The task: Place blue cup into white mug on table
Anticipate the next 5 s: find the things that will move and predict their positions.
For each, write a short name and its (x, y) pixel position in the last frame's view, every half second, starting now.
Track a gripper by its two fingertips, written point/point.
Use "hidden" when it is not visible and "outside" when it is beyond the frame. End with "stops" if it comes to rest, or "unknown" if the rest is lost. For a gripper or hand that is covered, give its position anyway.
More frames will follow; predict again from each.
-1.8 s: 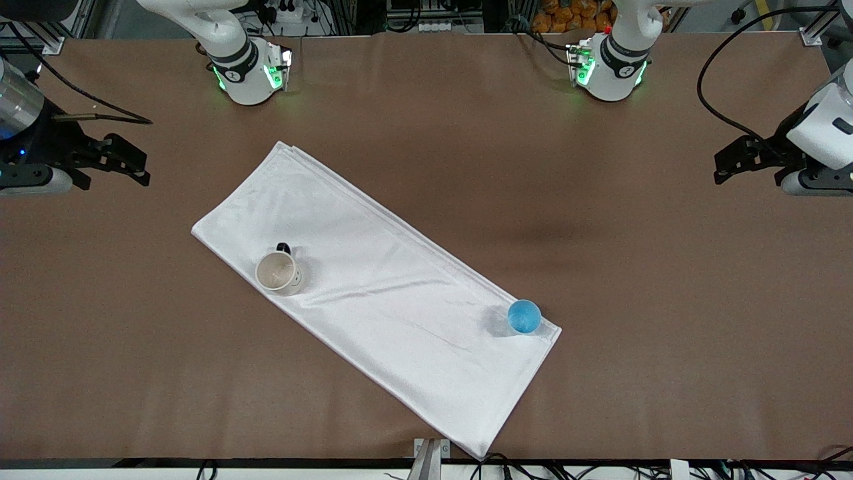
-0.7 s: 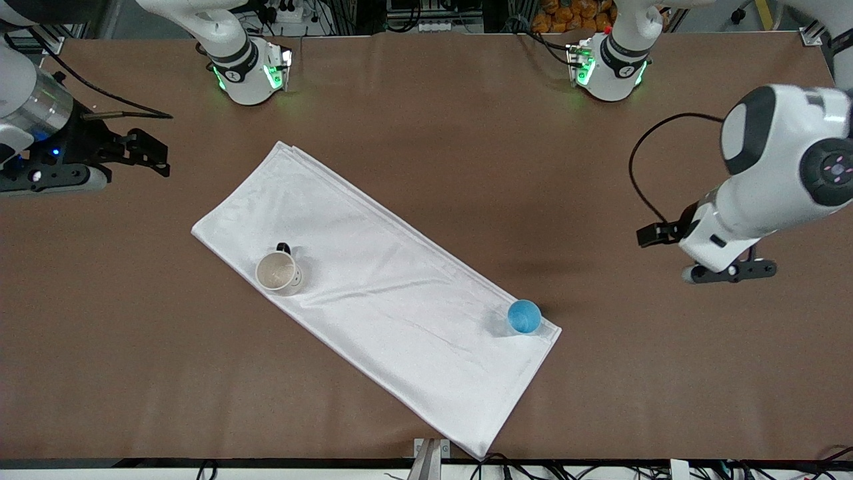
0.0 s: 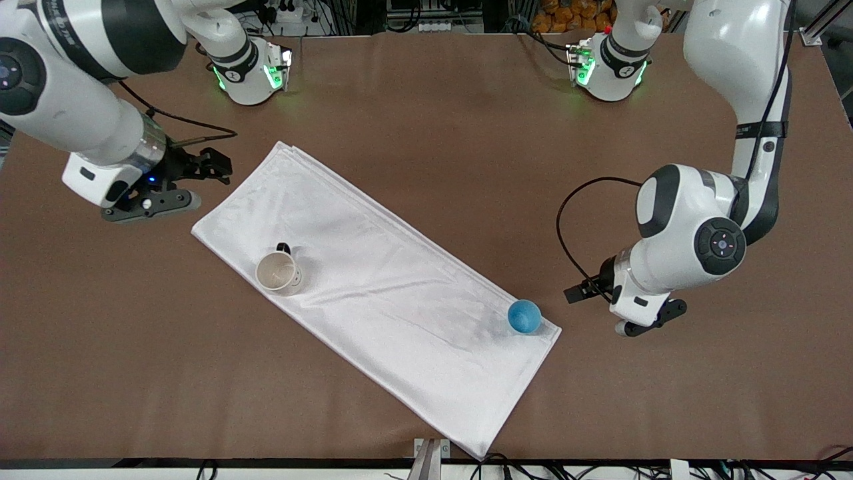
white mug: (279, 272) (279, 272) (279, 272) (279, 272) (279, 272) (279, 272) (282, 273) (322, 263) (399, 238) (445, 223) (457, 216)
blue cup: (524, 317) (524, 317) (524, 317) (524, 317) (528, 319) (539, 314) (559, 288) (583, 263) (589, 250) (570, 247) (556, 249)
robot's left gripper: (570, 295)/(605, 280) (547, 310)/(579, 294) (527, 316)/(558, 300) (528, 321)/(545, 307) (536, 316)/(537, 315) (543, 313)/(544, 312) (574, 285)/(576, 284) (598, 259)/(599, 259) (606, 248)/(608, 248) (585, 242)/(586, 242) (570, 245)/(572, 244)
robot's right gripper: (177, 189)/(225, 180) (216, 208)/(259, 200) (252, 216)/(290, 211) (258, 227)/(295, 224) (267, 238)/(302, 236) (268, 247)/(298, 245) (278, 253)/(285, 253) (314, 251)/(321, 251) (410, 208)/(418, 209) (443, 206)/(450, 206) (454, 196)/(461, 196)

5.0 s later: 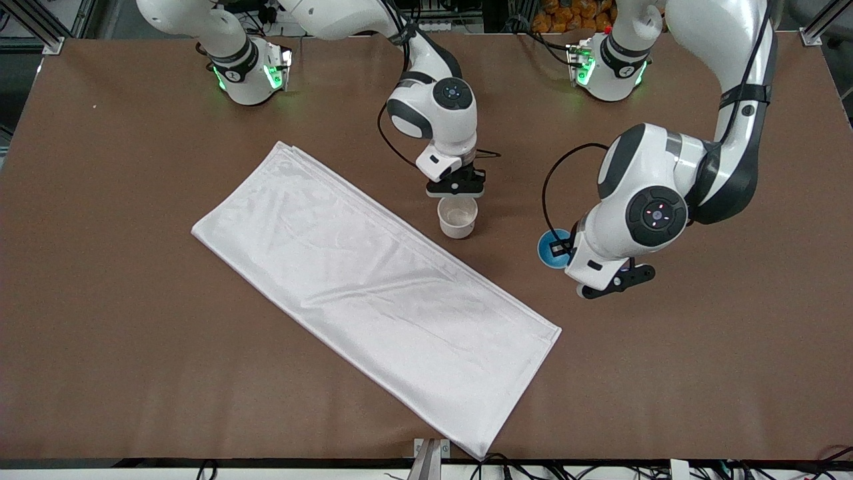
blue cup: (556, 249) (550, 248) (520, 242) (491, 233) (472, 212) (465, 208) (461, 207) (462, 207) (457, 213) stops
robot's left gripper: (570, 245)/(572, 244) (565, 244)/(567, 243) (527, 240)/(528, 239) (506, 228)/(507, 227) (485, 205)/(486, 204) (480, 202)/(481, 201) (473, 200)/(475, 199) (476, 199)/(477, 198) (469, 205)/(470, 205) (460, 215)/(482, 201) (544, 245)/(584, 232)
robot's right gripper: (454, 196)/(461, 196) (448, 196)/(472, 197) (421, 190)/(461, 191) (320, 176)/(368, 178) (167, 194)/(221, 194) (106, 208)/(163, 204) (82, 210)/(137, 205) (72, 208)/(128, 203) (65, 199)/(122, 194) (68, 191)/(125, 186) (65, 186)/(122, 181)

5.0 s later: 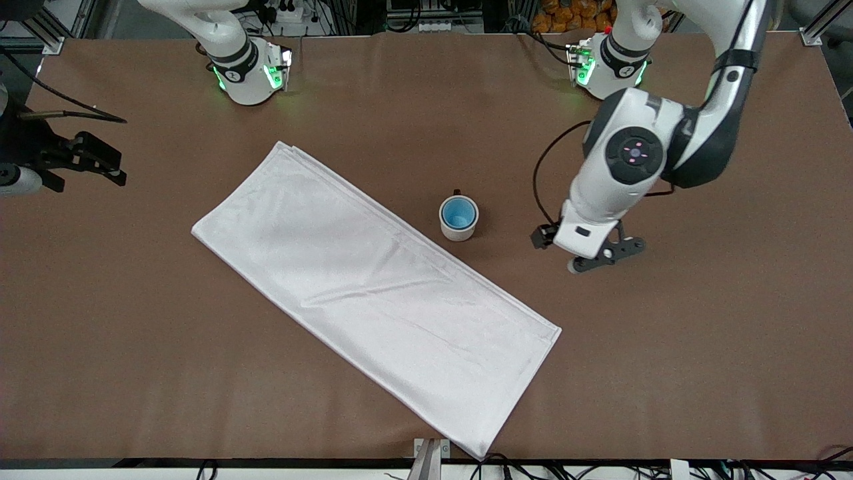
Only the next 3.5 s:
robot's left gripper: (544, 245)/(584, 232) (652, 276)/(695, 264) (692, 260)/(741, 254) (694, 209)/(745, 209) (709, 186)/(762, 183) (731, 203)/(790, 203) (739, 174)/(799, 175) (747, 166)/(808, 168)
robot's right gripper: (65, 186)/(122, 181) (67, 185)/(124, 179) (64, 189)/(121, 183) (53, 192)/(110, 188) (48, 188)/(105, 185) (49, 184)/(106, 183) stops

